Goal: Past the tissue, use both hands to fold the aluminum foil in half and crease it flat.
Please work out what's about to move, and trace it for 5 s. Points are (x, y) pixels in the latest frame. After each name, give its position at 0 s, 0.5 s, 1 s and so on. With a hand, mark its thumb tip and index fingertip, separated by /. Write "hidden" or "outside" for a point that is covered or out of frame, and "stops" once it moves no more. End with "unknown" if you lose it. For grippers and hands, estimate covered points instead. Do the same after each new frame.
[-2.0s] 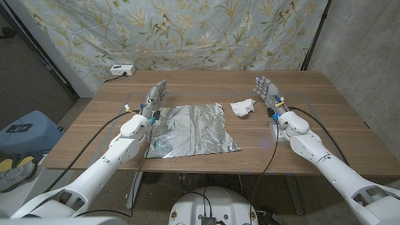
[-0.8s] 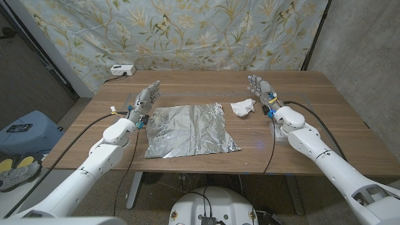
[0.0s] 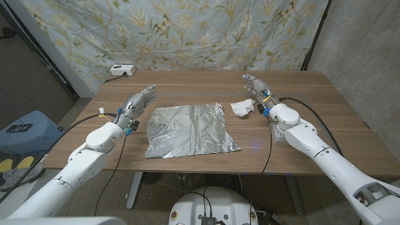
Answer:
left robot hand: (149, 92)/(156, 86) (149, 96)/(156, 88) (149, 99)/(157, 92) (148, 104)/(157, 97) (148, 110)/(157, 105) (149, 114)/(156, 109) (150, 119)/(154, 112) (152, 121)/(156, 115) (153, 124)/(157, 120) (154, 127)/(158, 124) (154, 130)/(159, 127)
right robot hand: (243, 77)/(247, 74) (242, 76)/(244, 74) (239, 74)/(241, 72) (238, 77)/(239, 75) (237, 79)/(237, 77) (236, 79)/(235, 76) (234, 80)/(230, 77) (227, 81)/(224, 79) (223, 82)/(221, 81) (220, 83)/(219, 83) (219, 83)/(221, 86)

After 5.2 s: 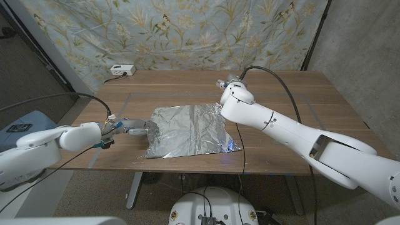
right robot hand: (218, 84)/(221, 87) (217, 86)/(221, 89) (216, 87)/(221, 92) (214, 89)/(221, 94) (214, 92)/(221, 97) (214, 96)/(222, 99) (214, 99)/(221, 102) (214, 101)/(221, 104) (214, 103)/(221, 106) (214, 105)/(221, 107) (214, 107)/(220, 108)

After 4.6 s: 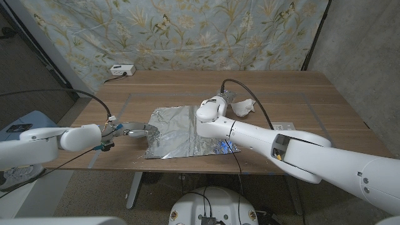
right robot hand: (214, 106)/(221, 108) (214, 107)/(220, 109) (214, 108)/(220, 109) (216, 108)/(221, 110) (218, 109)/(222, 111) (219, 109)/(222, 110) (217, 106)/(220, 107) (215, 103)/(218, 104) (212, 100)/(215, 101) (210, 97)/(213, 98) (207, 94)/(210, 95)

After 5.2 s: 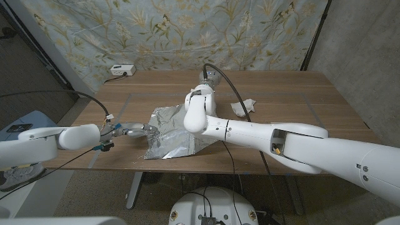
aluminum foil sheet: (185, 128) (184, 128) (183, 127) (181, 127) (180, 127) (178, 127) (176, 126) (175, 127) stops
right robot hand: (206, 93)/(209, 94) (202, 91)/(205, 92) (198, 89)/(201, 91) (194, 88)/(197, 89) (190, 86)/(193, 87) (185, 85)/(188, 86) (180, 85)/(183, 86) (176, 85)/(179, 86) (171, 86)/(174, 87) (167, 86)/(170, 88) (162, 87)/(166, 88)

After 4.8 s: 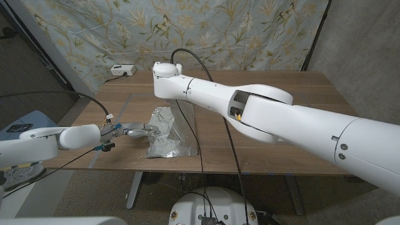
aluminum foil sheet: (173, 128) (173, 129) (172, 132) (169, 133) (166, 134) stops
left robot hand: (153, 133)/(159, 133) (153, 133)/(159, 133) (152, 134)/(159, 133) (149, 132)/(156, 130) (146, 126)/(153, 123) (146, 123)/(153, 117) (149, 121)/(155, 115) (153, 118)/(158, 112) (157, 115)/(162, 110) (160, 115)/(165, 111) (160, 118)/(164, 115)
right robot hand: (164, 87)/(168, 88) (159, 88)/(164, 89) (158, 88)/(164, 88) (158, 87)/(164, 86) (160, 86)/(164, 85) (161, 86)/(165, 85) (163, 88)/(166, 85) (167, 88)/(170, 85) (171, 88)/(174, 85) (174, 89)/(177, 86) (177, 88)/(181, 86)

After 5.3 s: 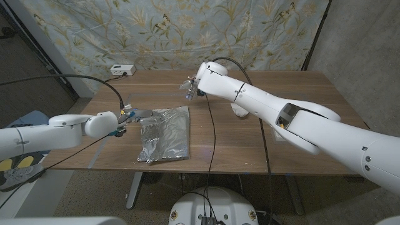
right robot hand: (179, 88)/(182, 86) (181, 89)/(184, 86) (177, 92)/(184, 89) (172, 94)/(183, 91) (166, 95)/(179, 94) (166, 96)/(178, 97) (166, 98)/(178, 99) (168, 102)/(179, 102) (172, 106)/(182, 107) (174, 109)/(185, 111) (175, 111)/(186, 114)

